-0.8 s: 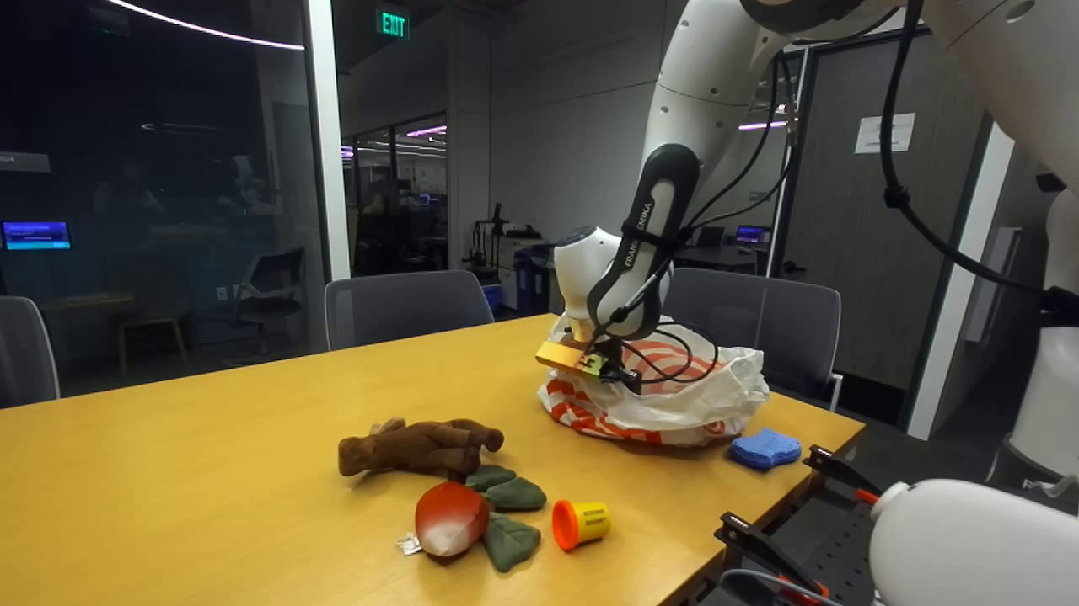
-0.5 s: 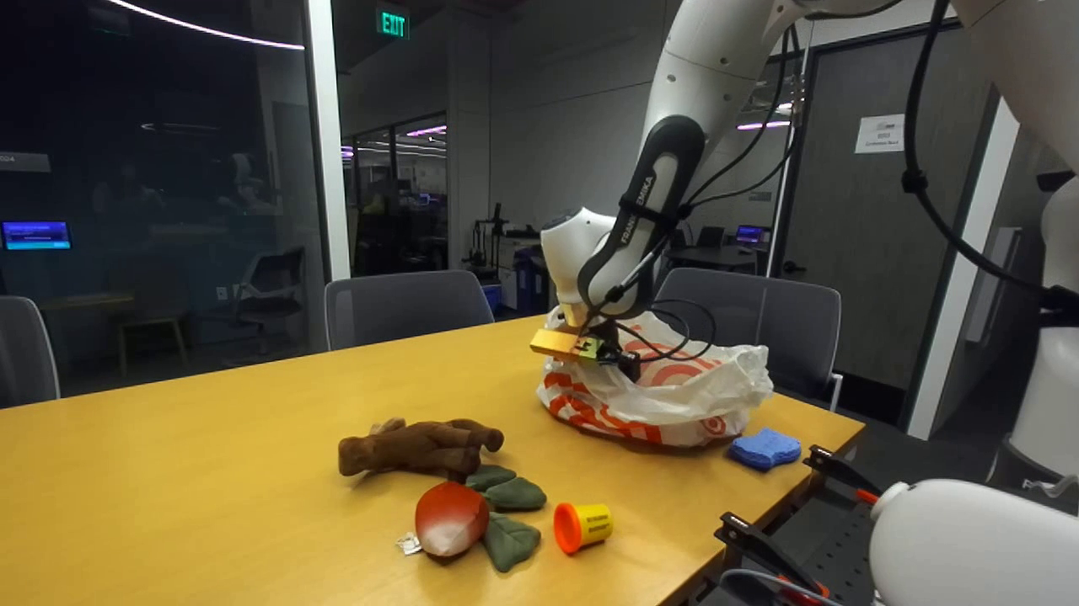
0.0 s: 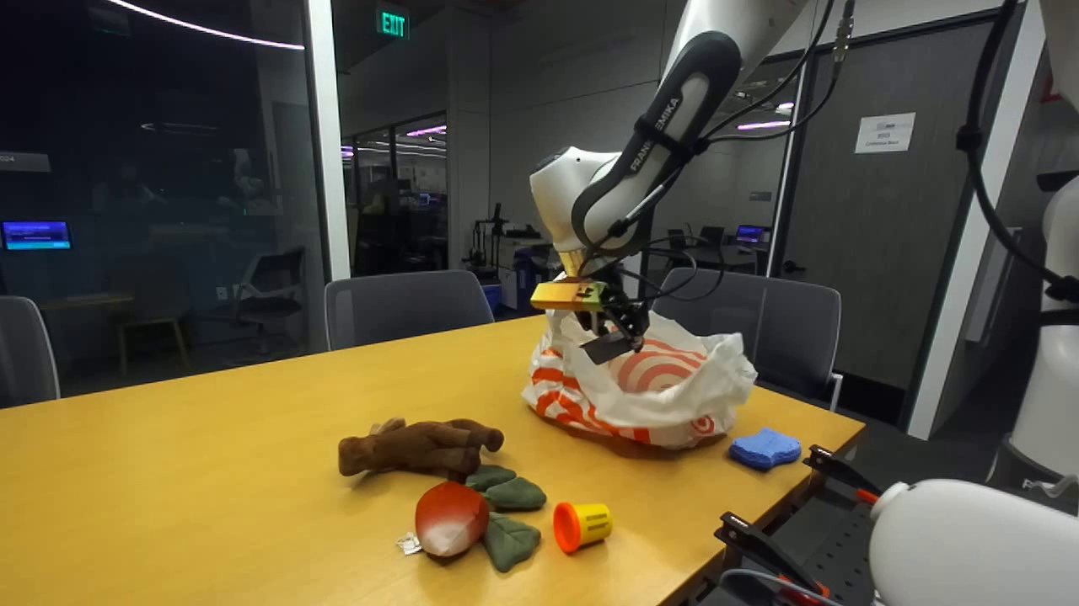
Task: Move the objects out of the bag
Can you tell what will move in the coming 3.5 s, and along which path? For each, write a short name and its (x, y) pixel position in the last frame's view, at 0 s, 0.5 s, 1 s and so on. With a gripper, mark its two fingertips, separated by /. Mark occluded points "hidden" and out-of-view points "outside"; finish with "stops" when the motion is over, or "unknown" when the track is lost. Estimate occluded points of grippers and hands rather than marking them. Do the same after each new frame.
dark gray block: (609, 347) (635, 344) (621, 323) (584, 353) (534, 416) (519, 455) (516, 485) (514, 505)
gripper: (639, 348)/(613, 345) (673, 336)/(647, 340) (657, 316)/(625, 324) (613, 340)/(577, 348) (548, 399)/(507, 409) (556, 414)/(499, 437) (601, 373)/(546, 395) (628, 291)/(566, 308)

